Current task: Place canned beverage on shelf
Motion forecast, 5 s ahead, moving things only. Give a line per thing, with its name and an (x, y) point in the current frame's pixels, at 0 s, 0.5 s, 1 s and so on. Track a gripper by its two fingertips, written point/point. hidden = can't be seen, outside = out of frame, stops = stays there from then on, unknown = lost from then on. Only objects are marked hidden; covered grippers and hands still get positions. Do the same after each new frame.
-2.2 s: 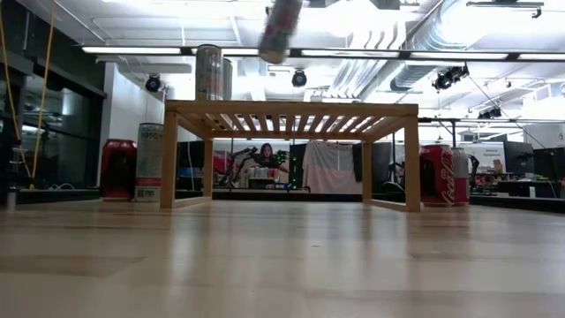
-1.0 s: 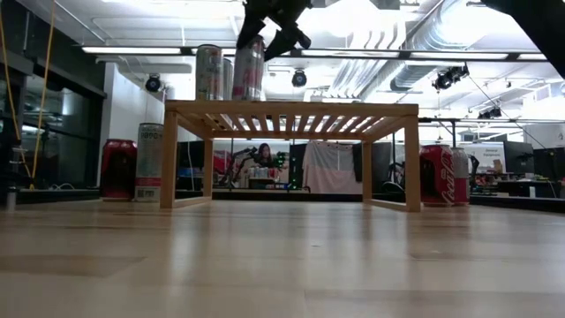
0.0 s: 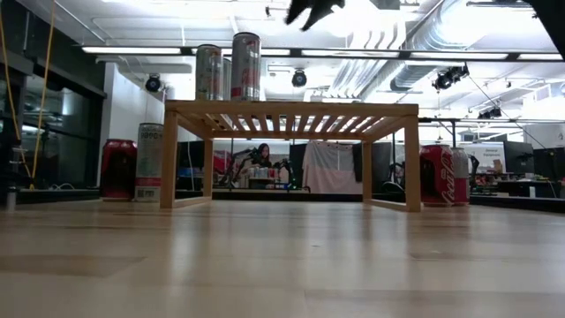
slim silver can with pink print: (245, 70) (245, 70) (245, 70) (245, 70) (247, 63) (245, 58) (242, 66) (244, 73) stops
robot's left gripper: outside (222, 43)/(239, 30) (226, 50)/(243, 42) (237, 59)/(256, 52) (245, 58)/(261, 52) (235, 47)/(251, 43) (235, 54)/(251, 49) (238, 67)/(255, 64) (235, 65)/(257, 62) (239, 51)/(261, 48) (245, 9)/(267, 5)
robot's right gripper: (291, 25)/(305, 31) (348, 4)/(363, 7) (405, 13)/(424, 22) (407, 23)/(427, 34) (407, 23)/(426, 33) (405, 21)/(425, 33) (401, 27)/(421, 37) stops

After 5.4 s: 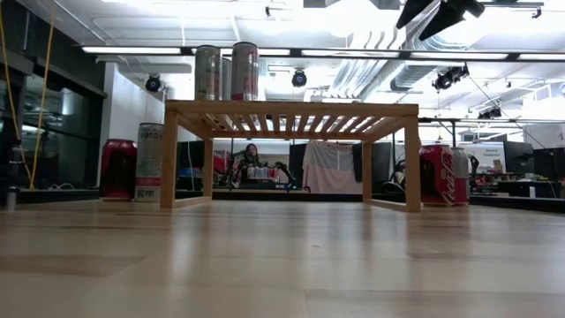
robot's left gripper: outside (235, 61)/(235, 61) (229, 88)/(229, 88) (227, 90)/(227, 90) (222, 92)/(222, 92) (228, 88)/(228, 88) (238, 81)/(238, 81) (235, 82)/(235, 82) (232, 83)/(232, 83) (228, 74)/(228, 74) (211, 66)/(211, 66)
robot's right gripper: (398, 29)/(418, 40) (397, 28)/(417, 41) (395, 29)/(415, 43) (386, 42)/(407, 54) stops

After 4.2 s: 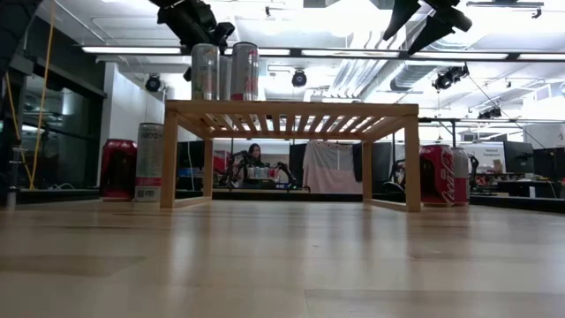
robot's left gripper: (231, 79)/(231, 79) (223, 70)/(223, 70) (188, 62)/(188, 62) (173, 70)/(173, 70) (188, 72)/(188, 72) (189, 71)/(189, 71) (183, 74)/(183, 74) (179, 86)/(179, 86) (190, 98)/(190, 98) stops

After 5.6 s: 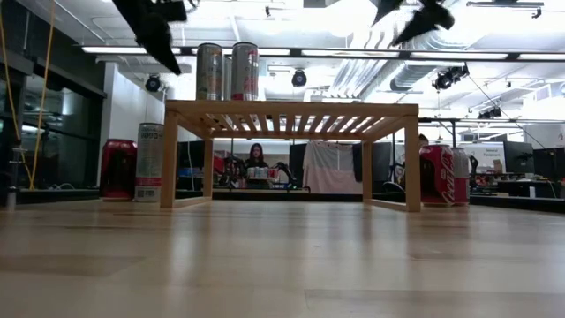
robot's left gripper: (180, 75)/(180, 75) outside outside outside outside outside outside outside outside outside outside
robot's right gripper: (371, 29)/(390, 46) (295, 49)/(296, 50) (261, 81)/(261, 81) (259, 87)/(259, 87) (258, 89)/(258, 89) (254, 87)/(254, 87) (249, 92)/(249, 92) (249, 91)/(249, 91) (295, 80)/(295, 80) (379, 47)/(379, 47) (389, 9)/(389, 9)

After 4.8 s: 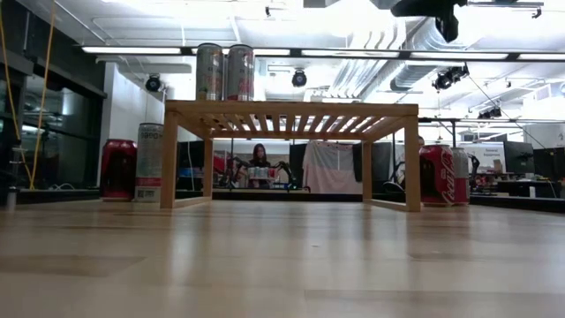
slim white can with pink band: (150, 163) (150, 163) (150, 163) (150, 163) (150, 163) (150, 163) (150, 163) (150, 163) (135, 144) (126, 111) (112, 79)
robot's left gripper: outside outside outside (176, 24)/(183, 3) (140, 95)/(156, 93) (146, 119)/(164, 117) (147, 127)/(167, 124) (147, 136)/(165, 135) (134, 122)/(147, 120) (109, 92)/(123, 82) (98, 53)/(110, 40)
robot's right gripper: (391, 15)/(391, 15) (389, 9)/(389, 9) outside (386, 0)/(386, 0) (387, 4)/(387, 4) (378, 16)/(378, 16) stops

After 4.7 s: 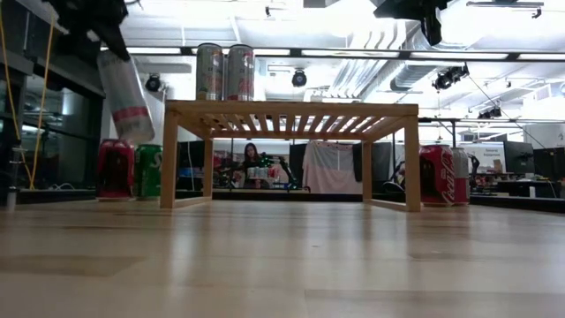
slim white can with pink band: (125, 96) (103, 67) (113, 29) (134, 2) (163, 0) hidden hidden hidden (309, 0) (316, 0) (331, 0)
robot's left gripper: (113, 76)/(126, 63) (93, 46)/(105, 33) (98, 14)/outside outside outside outside outside outside outside outside outside
robot's right gripper: (374, 17)/(374, 17) (374, 18)/(374, 18) (374, 18)/(374, 18) (372, 14)/(372, 14) (372, 14)/(372, 14) (370, 4)/(370, 4) outside outside outside outside outside

